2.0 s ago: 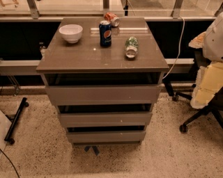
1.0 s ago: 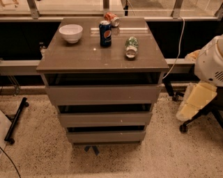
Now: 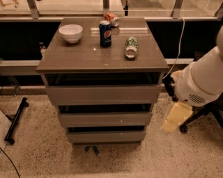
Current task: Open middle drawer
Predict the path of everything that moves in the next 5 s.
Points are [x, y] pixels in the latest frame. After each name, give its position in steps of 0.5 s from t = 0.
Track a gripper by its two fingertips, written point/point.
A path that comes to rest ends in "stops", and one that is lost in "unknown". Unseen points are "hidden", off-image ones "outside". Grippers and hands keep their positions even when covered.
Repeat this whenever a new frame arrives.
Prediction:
robot gripper with yellow fingers: [171, 75]/[163, 130] [162, 88]/[151, 138] [153, 100]/[139, 147] [151, 102]/[137, 146] [150, 104]/[134, 145] [146, 105]/[128, 141] [142, 105]/[123, 136] [140, 106]/[121, 133] [138, 108]/[120, 131] [137, 110]/[120, 129] [135, 112]/[121, 128]

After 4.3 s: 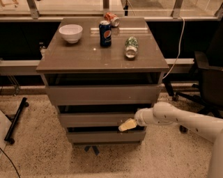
grey middle drawer: [105, 117] [105, 118] [105, 119] [105, 120] [105, 120] [105, 120] [105, 120] [105, 120] [105, 120] [105, 121] [105, 123]
robot gripper with yellow fingers: [138, 110]/[120, 129] [136, 111]/[121, 129] [133, 113]/[121, 128] [131, 119]/[122, 131] [130, 134]/[124, 141] [128, 123]/[117, 143] [127, 114]/[114, 141] [127, 111]/[114, 136] [126, 112]/[115, 133] [126, 117]/[119, 130] [125, 120]/[121, 128]

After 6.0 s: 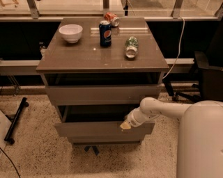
grey middle drawer: [105, 122] [105, 123] [105, 123] [105, 124] [105, 126] [105, 127] [105, 127] [105, 128] [105, 128] [105, 129] [105, 130]
robot gripper with yellow fingers: [125, 119]/[121, 127] [127, 118]/[120, 137] [130, 117]/[122, 143] [128, 123]/[125, 137] [127, 127]/[126, 137] [126, 128]/[125, 140] [131, 121]/[123, 149] [133, 129]/[125, 159] [133, 134]/[126, 159] [132, 135]/[126, 159] [133, 134]/[126, 164]

